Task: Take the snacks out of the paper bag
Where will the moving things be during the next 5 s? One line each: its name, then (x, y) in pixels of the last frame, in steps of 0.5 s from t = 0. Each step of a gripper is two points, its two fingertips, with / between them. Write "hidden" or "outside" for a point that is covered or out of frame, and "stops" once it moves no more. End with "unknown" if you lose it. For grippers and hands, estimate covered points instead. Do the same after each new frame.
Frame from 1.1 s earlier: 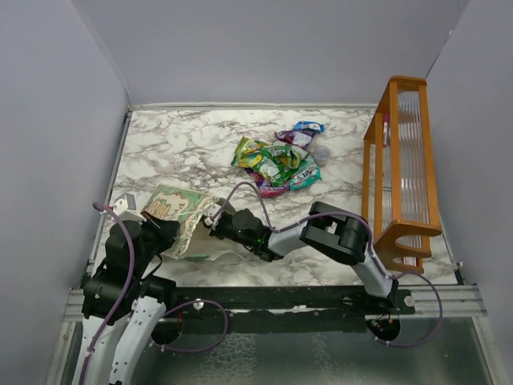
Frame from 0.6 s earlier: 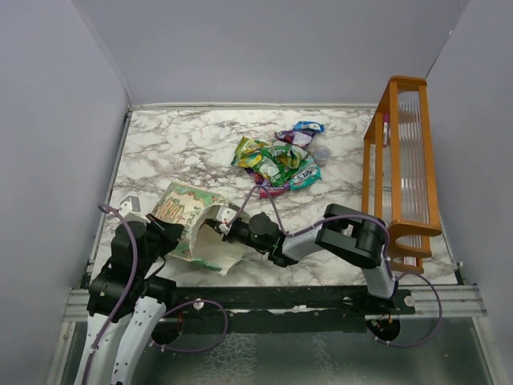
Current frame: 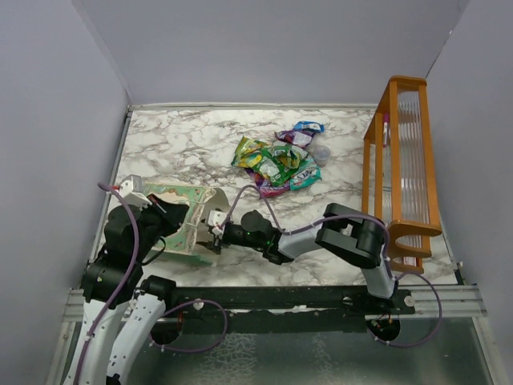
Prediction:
green patterned paper bag: (181, 221) (184, 225) (183, 225) (163, 208) (141, 189) (151, 199) (165, 213) (182, 221) (186, 223) (183, 223) (175, 222)
robot's left gripper: (186, 206)/(187, 205) (181, 203)/(182, 202) (185, 201)/(186, 201) (203, 193)/(204, 193) (216, 183)/(216, 183) (218, 191)/(219, 191) (208, 200)/(208, 200) (204, 204)/(204, 204) (195, 213)/(196, 213) stops
robot's right gripper: (196, 243)/(201, 223) (224, 257)/(232, 232) (216, 240)/(230, 237) (202, 236)/(203, 236) (178, 215)/(178, 215) (170, 208)/(171, 208) (191, 220)/(192, 221) (211, 229)/(221, 227) (226, 235)/(238, 230) (206, 244)/(214, 242) (196, 241)/(203, 239)

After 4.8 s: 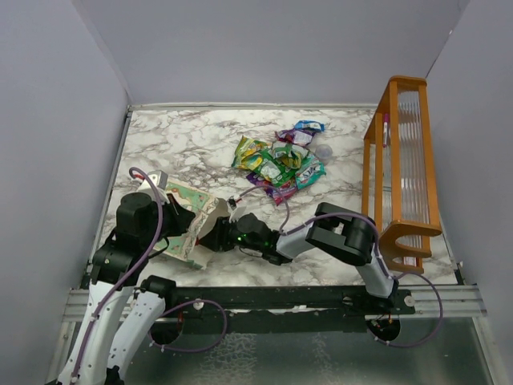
green patterned paper bag: (181, 223) (168, 220) (154, 217) (162, 221) (172, 224) (176, 222) (207, 205) (232, 191) (230, 225) (231, 237) (228, 236)
red snack packet: (192, 240) hidden hidden hidden (210, 237) (266, 204) (287, 190) (292, 188) (288, 190) (287, 174) (287, 170)
robot's left gripper: (193, 213)/(194, 213) (192, 212)/(193, 212) (194, 212)/(195, 212) (195, 213)/(195, 213) (192, 212)/(193, 212) (191, 210)/(192, 210) (193, 137)/(194, 137) (181, 189)/(182, 188) (178, 194)/(179, 193) (181, 206)/(183, 206) (172, 206)/(174, 205)
robot's right gripper: (199, 242)/(207, 240) (191, 237)/(198, 236) (180, 234)/(187, 232) (185, 233)/(186, 232) (219, 236)/(220, 235) (279, 202)/(281, 201) (301, 188)/(302, 187) (304, 184)/(306, 184) (298, 188)/(300, 188) (294, 165)/(295, 165) (297, 168)/(298, 168)

